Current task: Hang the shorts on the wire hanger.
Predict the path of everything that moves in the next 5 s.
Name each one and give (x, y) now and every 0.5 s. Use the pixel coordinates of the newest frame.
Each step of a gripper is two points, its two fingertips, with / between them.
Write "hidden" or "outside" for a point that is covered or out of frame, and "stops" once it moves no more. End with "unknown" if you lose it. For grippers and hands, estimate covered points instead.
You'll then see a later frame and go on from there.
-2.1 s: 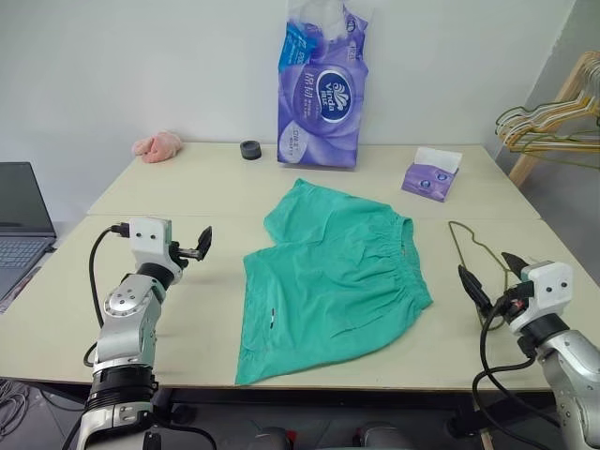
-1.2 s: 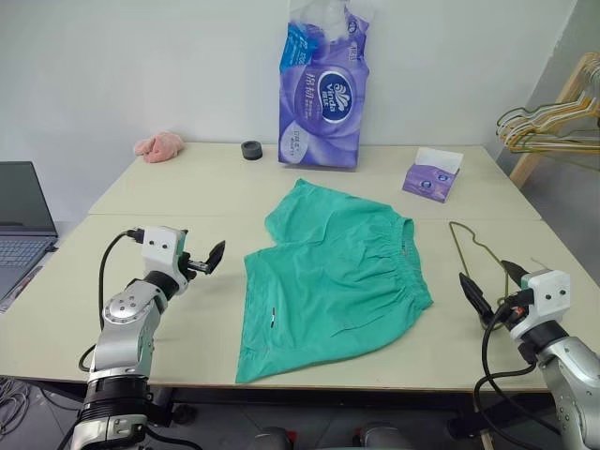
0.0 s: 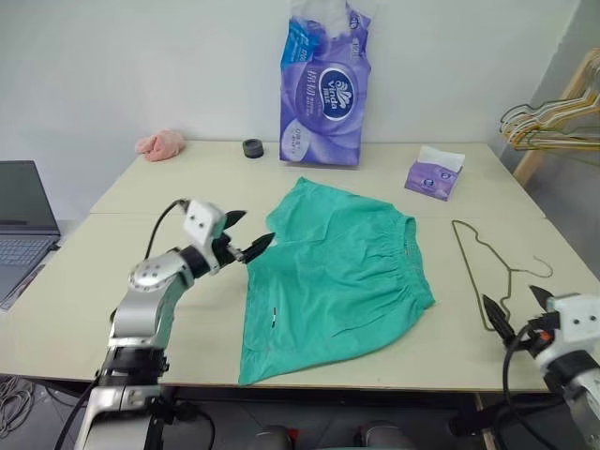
green shorts: (332, 278) (301, 283) (290, 286) (289, 286) (292, 284) (293, 283) (287, 285) (283, 286) stops
olive green wire hanger: (491, 269) (453, 254) (439, 248) (437, 247) (444, 248) (449, 241) (419, 211) (380, 196) (342, 192) (333, 199) (328, 201)
left gripper: (247, 212)/(276, 233) (312, 222)/(318, 262) (325, 246)/(318, 292) (325, 246)/(321, 292) (321, 236)/(323, 279) (310, 222)/(318, 261) (287, 210)/(296, 243) (280, 209)/(287, 240) (280, 214)/(286, 245) (280, 218)/(285, 248) (279, 237)/(282, 251)
right gripper: (483, 294)/(529, 285) (486, 297)/(532, 293) (458, 282)/(497, 268) (454, 286)/(486, 271) (470, 288)/(487, 278) (484, 277)/(492, 270) (473, 225)/(477, 220) (445, 192)/(448, 187) (412, 176)/(414, 171) (404, 180)/(406, 175) (398, 182)/(400, 177)

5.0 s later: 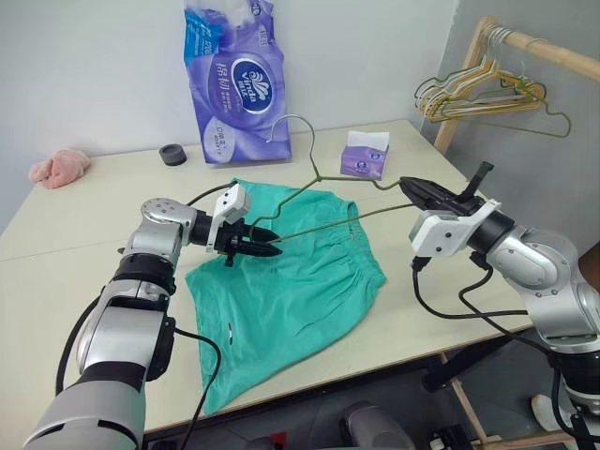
olive green wire hanger: (328, 201) (325, 202) (327, 201) (329, 212) (330, 239) (331, 240) (330, 245) (333, 244) (335, 244) (351, 246) (397, 251)
left gripper: (279, 237)/(282, 251) (280, 244)/(283, 251) (281, 246)/(284, 252) (278, 248)/(281, 255) (274, 254)/(276, 259) (278, 253)/(280, 259) (277, 259)/(277, 264) (280, 248)/(281, 262) (283, 237)/(284, 260) (250, 205)/(262, 233) (242, 211)/(253, 237)
right gripper: (398, 182)/(400, 177) (398, 183)/(400, 177) (394, 196)/(401, 178) (393, 230)/(405, 192) (403, 264)/(412, 226) (396, 273)/(411, 241) (389, 269)/(403, 239) (392, 266)/(400, 247) (394, 264)/(397, 255) (407, 278)/(408, 272) (423, 311)/(425, 307)

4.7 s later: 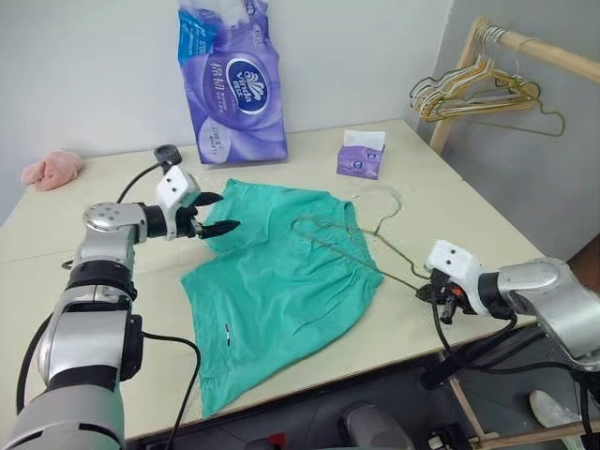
green shorts: (277, 285) (277, 285) (282, 282) (287, 280) (284, 273) (280, 265) (276, 259) (271, 255) (266, 250) stops
olive green wire hanger: (368, 247) (416, 254) (431, 262) (445, 270) (442, 285) (424, 292) (405, 287) (390, 299) (375, 311) (378, 316) (420, 308)
left gripper: (224, 198)/(240, 223) (253, 220)/(262, 247) (257, 228)/(264, 256) (262, 236)/(267, 265) (263, 242)/(269, 272) (263, 247)/(269, 278) (264, 253)/(270, 284) (263, 259)/(268, 291) (262, 266)/(267, 298) (256, 282)/(255, 316) (260, 291)/(257, 327)
right gripper: (415, 295)/(417, 291) (427, 322)/(430, 318) (441, 330)/(444, 326) (455, 338)/(458, 334) (463, 357)/(465, 353) (445, 366)/(448, 361) (416, 355)/(419, 351) (405, 371)/(407, 366) (394, 387)/(396, 382) (412, 388)/(414, 383) (457, 387)/(459, 382)

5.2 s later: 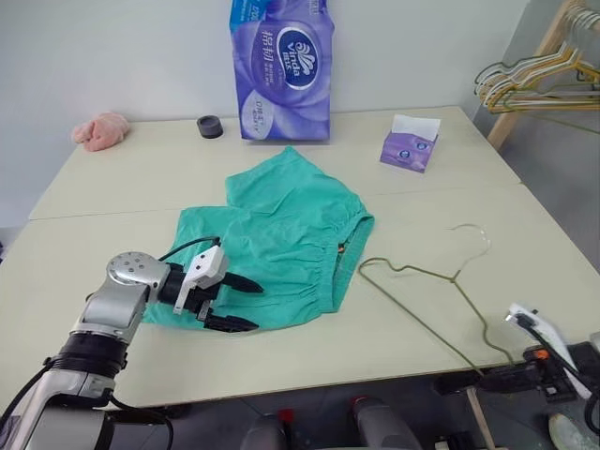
green shorts: (264, 249) (263, 250) (261, 252) (259, 253) (258, 254) (256, 254) (251, 255) (255, 254) (256, 254) (252, 284) (267, 293)
olive green wire hanger: (441, 303) (437, 292) (433, 282) (420, 280) (417, 279) (434, 282) (416, 279) (412, 279) (411, 278) (429, 282) (455, 285)
left gripper: (263, 291)/(260, 326) (259, 300)/(250, 340) (255, 310)/(240, 354) (256, 318)/(241, 358) (260, 337)/(255, 353) (273, 331)/(270, 344) (250, 314)/(236, 353) (263, 312)/(253, 343) (260, 327)/(257, 332) (271, 352)/(275, 367) (310, 341)/(319, 360)
right gripper: (476, 383)/(478, 379) (468, 371)/(470, 367) (459, 359)/(462, 355) (451, 352)/(453, 348) (452, 348)/(454, 344) (471, 350)/(473, 346) (449, 348)/(452, 343) (446, 346)/(449, 342) (445, 345)/(447, 340) (465, 352)/(467, 347) (492, 359)/(494, 355)

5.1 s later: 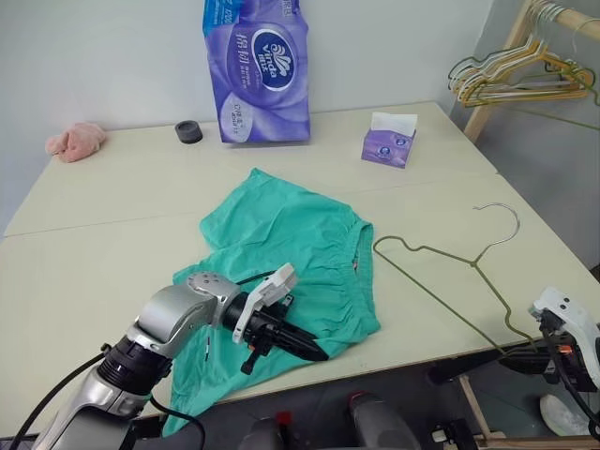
green shorts: (270, 294) (271, 297) (271, 300) (271, 300) (270, 300) (271, 297) (274, 288) (289, 268) (283, 269) (280, 277) (274, 279)
olive green wire hanger: (460, 285) (456, 286) (441, 279) (422, 286) (410, 295) (395, 272) (386, 241) (376, 211) (343, 208) (340, 216) (334, 224)
left gripper: (318, 338)/(328, 358) (337, 342)/(334, 365) (320, 258)/(322, 291) (284, 217)/(291, 249) (292, 237)/(298, 268) (296, 241)/(302, 273) (298, 238)/(304, 271) (288, 215)/(300, 248) (260, 140)/(277, 182) (280, 170)/(273, 215) (291, 173)/(284, 215)
right gripper: (498, 361)/(500, 356) (481, 366)/(484, 361) (448, 359)/(450, 354) (426, 363)/(429, 358) (416, 369)/(418, 364) (397, 337)/(400, 332) (375, 300)/(378, 296) (377, 266)/(379, 262) (378, 253)/(381, 248) stops

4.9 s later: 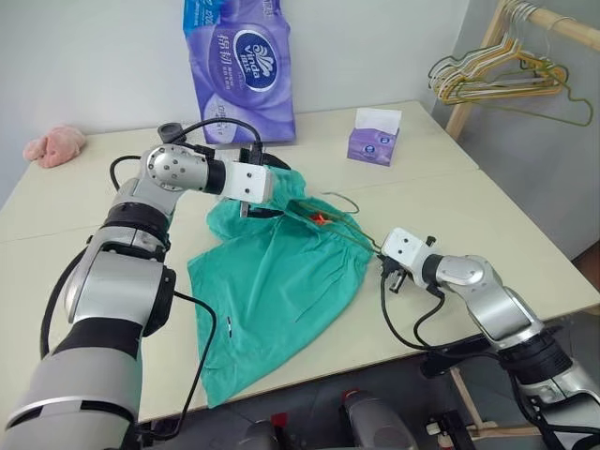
green shorts: (275, 279) (273, 279) (272, 279) (272, 279) (262, 279) (258, 280) (254, 283) (251, 285) (264, 287) (292, 289) (308, 288)
olive green wire hanger: (335, 223) (332, 227) (331, 226) (331, 224) (298, 168) (286, 164) (280, 175) (279, 185) (288, 192) (306, 206) (306, 219)
left gripper: (291, 169)/(284, 213) (292, 190)/(282, 223) (280, 206)/(278, 213) (279, 208)/(277, 215) (258, 197)/(259, 201) (245, 200)/(246, 203) (241, 207)/(242, 210) (240, 217)/(241, 220) (245, 219)/(246, 223) (256, 224)/(257, 228) (254, 221)/(254, 225)
right gripper: (378, 257)/(382, 252) (376, 259)/(380, 254) (379, 254)/(382, 249) (375, 251)/(389, 228) (382, 290)/(409, 258) (338, 253)/(372, 236) (321, 250)/(352, 234) (315, 241)/(337, 233) (347, 244)/(352, 241) (383, 244)/(389, 241) (403, 249)/(409, 246)

